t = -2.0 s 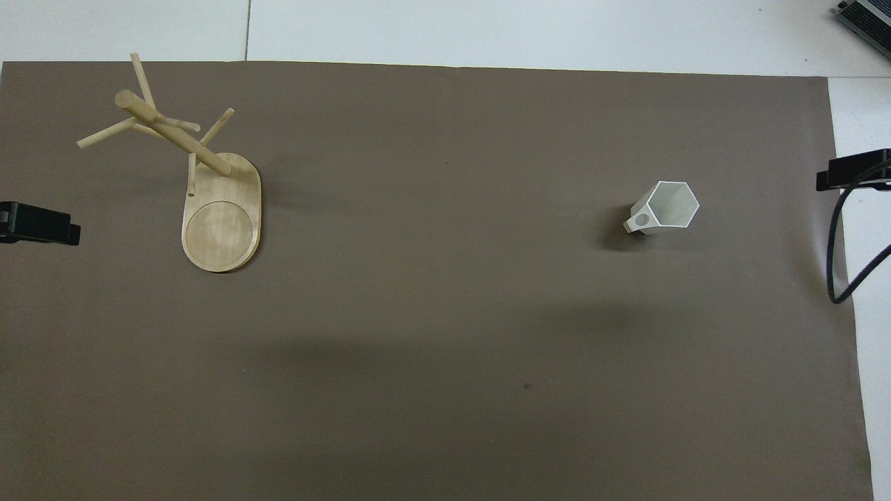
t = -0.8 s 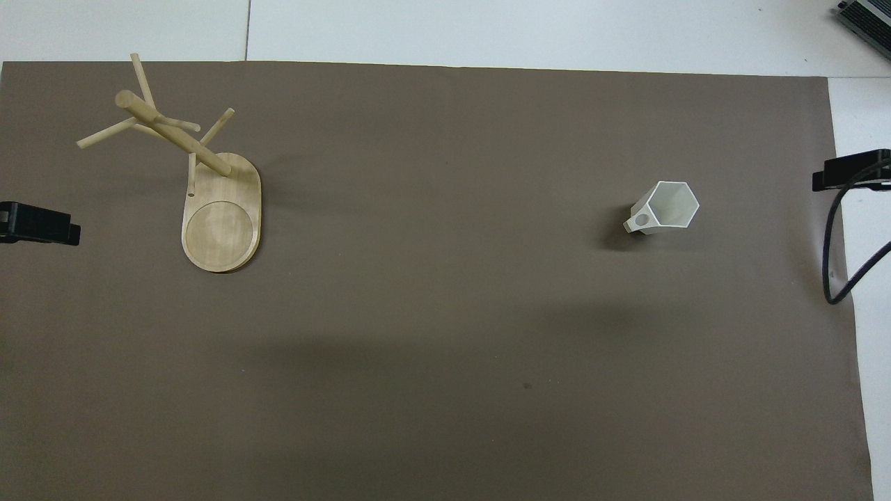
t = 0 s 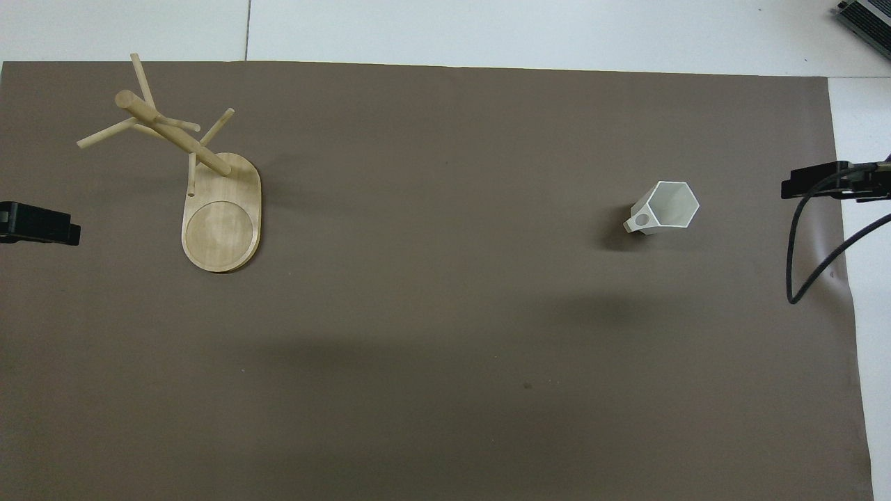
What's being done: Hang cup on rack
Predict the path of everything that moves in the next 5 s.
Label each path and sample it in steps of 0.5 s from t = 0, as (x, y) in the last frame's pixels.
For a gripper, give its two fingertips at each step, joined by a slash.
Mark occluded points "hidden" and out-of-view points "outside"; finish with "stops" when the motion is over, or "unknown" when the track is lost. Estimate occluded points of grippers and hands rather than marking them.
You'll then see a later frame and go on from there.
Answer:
white hexagonal cup: (664, 207) (664, 207) (664, 207) (664, 207) (664, 207) (664, 207) (664, 207) (664, 207) (663, 204) (665, 199) (666, 189)
right gripper: (781, 189)/(785, 192) (744, 189)/(748, 192) (699, 174)/(703, 180) (676, 177)/(683, 185) (669, 190)/(682, 196) (671, 195)/(683, 199) (676, 195)/(684, 199) (680, 197)/(685, 200) (683, 198)/(686, 200) (684, 195)/(687, 198) (687, 186)/(690, 189)

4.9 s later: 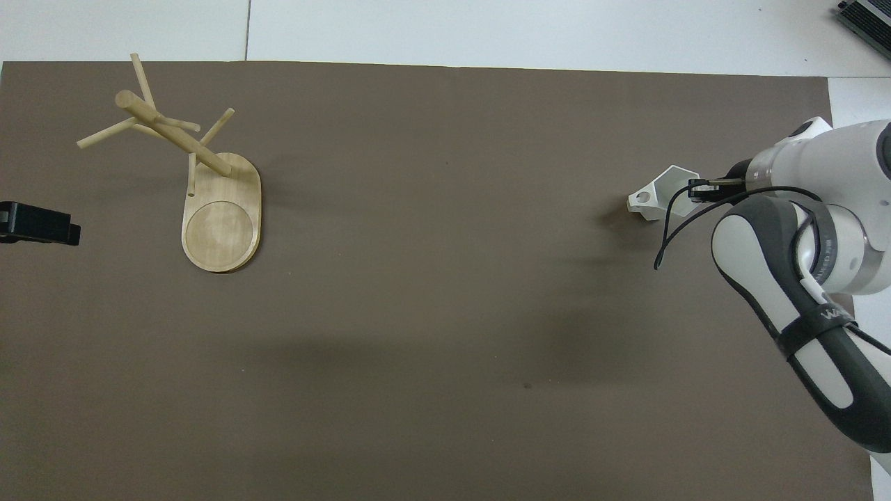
white hexagonal cup: (667, 193) (659, 167) (586, 166) (513, 176) (460, 195) (418, 201) (380, 197) (353, 194) (351, 193) (353, 182) (354, 181)
left gripper: (79, 235)/(78, 237) (79, 235)/(78, 237) (79, 235)/(78, 237) (79, 235)/(78, 237) (79, 235)/(78, 237) (79, 235)/(78, 237) (79, 235)/(78, 237) (79, 235)/(78, 237) (96, 236)/(94, 235) (143, 234)/(139, 227) (186, 248)/(154, 183)
right gripper: (688, 189)/(691, 192) (685, 167)/(688, 170) (615, 168)/(618, 171) (546, 177)/(548, 180) (495, 194)/(498, 197) (454, 201)/(457, 203) (420, 198)/(423, 201) (395, 198)/(398, 200) (393, 196)/(395, 199) (395, 189)/(398, 190) (395, 188)/(398, 189)

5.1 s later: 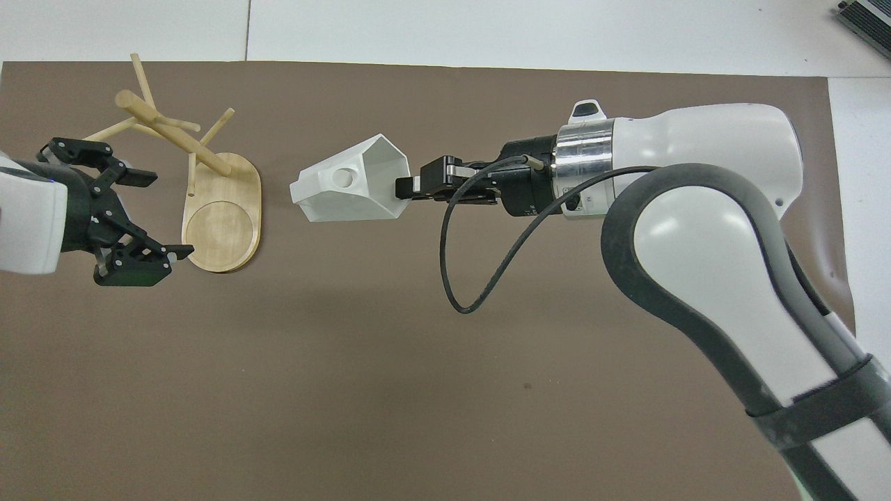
white hexagonal cup: (354, 181) (354, 181) (353, 182) (353, 184) (355, 184) (355, 182) (353, 182) (330, 165) (287, 152) (241, 148) (240, 145)
left gripper: (192, 250)/(156, 177) (269, 250)/(238, 173) (312, 251)/(284, 172) (342, 236)/(312, 163) (349, 227)/(322, 166) (348, 227)/(321, 167) (345, 225)/(320, 165) (328, 214)/(296, 162) (296, 204)/(264, 163) (261, 200)/(242, 165) (264, 190)/(247, 163)
right gripper: (395, 188)/(398, 189) (395, 188)/(398, 189) (395, 188)/(397, 190) (393, 189)/(396, 192) (397, 189)/(400, 191) (398, 186)/(399, 189) (393, 186)/(398, 189) (399, 173)/(394, 179) (458, 157)/(440, 162) (550, 145)/(540, 150) (644, 154)/(643, 159)

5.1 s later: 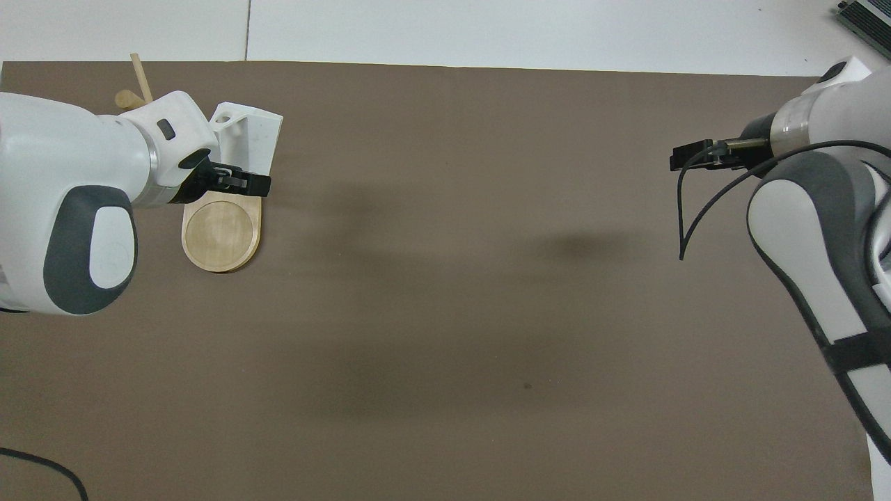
white hexagonal cup: (245, 145) (228, 133) (212, 132) (199, 134) stops
left gripper: (269, 186)/(251, 161) (259, 169)/(238, 149) (247, 163)/(226, 147) (234, 166)/(215, 150) (228, 171)/(210, 155) (202, 179)/(192, 171) (163, 192)/(161, 190) (121, 207)/(120, 206) (108, 210)/(107, 210) stops
right gripper: (671, 159)/(671, 164) (725, 171)/(725, 177) (763, 184)/(760, 190) (783, 194)/(778, 201) stops

